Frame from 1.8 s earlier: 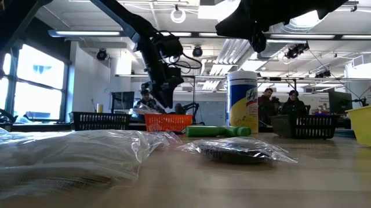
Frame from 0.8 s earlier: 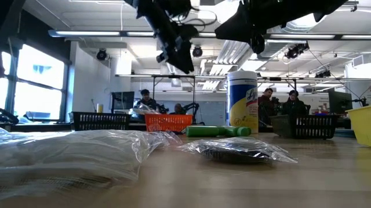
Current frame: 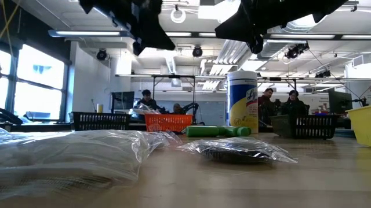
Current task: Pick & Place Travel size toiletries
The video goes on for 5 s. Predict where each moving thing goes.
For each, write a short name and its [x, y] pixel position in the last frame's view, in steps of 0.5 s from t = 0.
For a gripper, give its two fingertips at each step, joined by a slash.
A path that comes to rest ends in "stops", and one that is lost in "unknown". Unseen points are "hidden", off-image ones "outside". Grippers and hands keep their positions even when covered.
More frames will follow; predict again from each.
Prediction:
robot's left gripper: [173, 48]/[173, 47] [167, 32]/[167, 31] [167, 21]/[167, 20] [153, 16]/[153, 16] [135, 10]/[135, 10] [132, 10]/[132, 10] [132, 11]/[132, 11] [128, 24]/[128, 24] [127, 28]/[127, 28] [117, 23]/[117, 23] [115, 26]/[115, 26]
robot's right gripper: [215, 32]/[216, 35] [216, 34]/[217, 37] [217, 30]/[217, 34] [219, 33]/[220, 37] [217, 39]/[217, 39] [208, 71]/[208, 71] [226, 92]/[226, 92] stops

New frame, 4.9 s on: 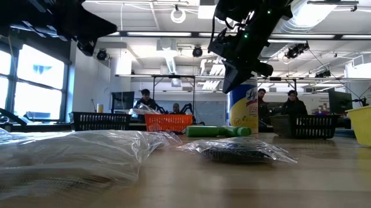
green travel bottle: [237, 132] [237, 132] [236, 132] [235, 132] [233, 132] [232, 132] [232, 132] [232, 132] [232, 132] [233, 123] [233, 99]
robot's left gripper: [116, 27]/[116, 27] [108, 36]/[108, 36] [108, 35]/[108, 35] [108, 35]/[108, 35] [108, 36]/[108, 36] [108, 36]/[108, 36] [108, 36]/[108, 36] [108, 37]/[108, 37] [107, 39]/[107, 39] stops
robot's right gripper: [225, 91]/[225, 91] [225, 91]/[225, 91] [225, 93]/[233, 95] [227, 123]/[241, 124] [225, 134]/[239, 133] [225, 134]/[240, 133] [228, 134]/[239, 134] [228, 135]/[239, 134] [228, 135]/[238, 135] [231, 127]/[241, 127] [228, 101]/[238, 104]

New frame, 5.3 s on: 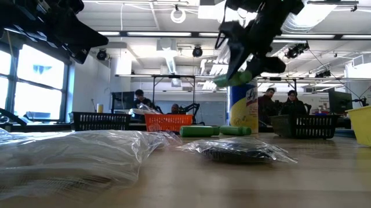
green travel bottle: [233, 79] [287, 52] [343, 42] [369, 53] hidden hidden hidden hidden hidden hidden hidden
robot's right gripper: [229, 78]/[238, 85] [274, 42]/[281, 54] [352, 32]/[362, 44] outside outside outside outside [366, 68]/outside [243, 33]/[250, 45] [216, 39]/[222, 45] [215, 49]/[218, 55]

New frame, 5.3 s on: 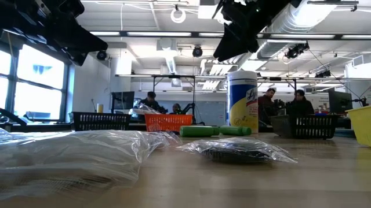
black brush in clear wrapper: [237, 151] [237, 151] [237, 151] [237, 151] [237, 151] [237, 151] [236, 150] [234, 148] [250, 147] [230, 97] [212, 62]
robot's left gripper: [107, 45]/[107, 45] [110, 49]/[110, 48] [109, 53]/[108, 52] [106, 54]/[105, 53] [103, 52]/[103, 51] [102, 57]/[101, 56] stops
robot's right gripper: [216, 56]/[219, 59] [210, 71]/[214, 75] [207, 78]/[209, 85] [212, 67]/[212, 77] [235, 65]/[240, 81] [256, 112]/[266, 124] [249, 135]/[262, 143] [250, 142]/[256, 144] [257, 136]/[257, 136] [241, 75]/[241, 75] [228, 44]/[228, 44]

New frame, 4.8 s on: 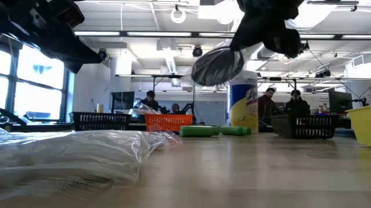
black brush in clear wrapper: [217, 66] [203, 55] [202, 56] [201, 57] [199, 56] [192, 46] [184, 35] [175, 23] stops
robot's left gripper: [101, 59]/[100, 58] [101, 59]/[100, 58] [100, 58]/[99, 57] [103, 62]/[97, 53] [105, 66]/[95, 44] [117, 27]/outside [121, 47]/[115, 18] [137, 46]/[132, 15] [157, 37]/[155, 5] [165, 35]/[166, 2] [165, 31]/[165, 13]
robot's right gripper: [233, 50]/[233, 50] [221, 40]/[221, 40] [220, 41]/[220, 41] [219, 42]/[219, 42] [219, 42]/[219, 42] [202, 20]/[202, 20] [197, 12]/[197, 13] stops

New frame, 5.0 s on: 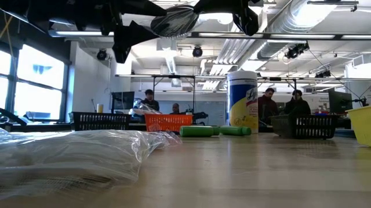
black brush in clear wrapper: [174, 21] [175, 22] [175, 23] [175, 22] [175, 22] [165, 13] [122, 11] [72, 8] hidden hidden hidden
robot's left gripper: [165, 31]/[165, 13] [164, 28]/[164, 19] [164, 25]/[164, 22] [164, 25]/[164, 21] [162, 24]/[162, 21] [155, 10]/[155, 6] [93, 3]/outside outside outside outside outside
robot's right gripper: [197, 11]/[197, 11] [197, 11]/[197, 11] [197, 11]/[197, 12] [195, 3]/[198, 14] outside/[223, 5] outside [246, 12]/[249, 18] [246, 15]/[249, 20] stops

